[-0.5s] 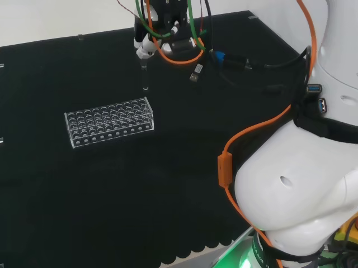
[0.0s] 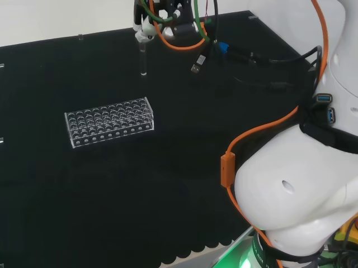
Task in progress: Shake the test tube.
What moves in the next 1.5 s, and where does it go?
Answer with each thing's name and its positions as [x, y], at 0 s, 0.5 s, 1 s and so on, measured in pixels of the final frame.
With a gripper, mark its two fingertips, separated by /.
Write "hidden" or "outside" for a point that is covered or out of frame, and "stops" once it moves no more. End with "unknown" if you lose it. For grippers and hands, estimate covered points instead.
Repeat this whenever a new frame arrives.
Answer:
clear test tube: [143, 56] [119, 52] [123, 53] [145, 49]
robot gripper: [142, 40]/[139, 31] [120, 34]/[116, 25] [123, 35]/[119, 26] [144, 32]/[141, 23]

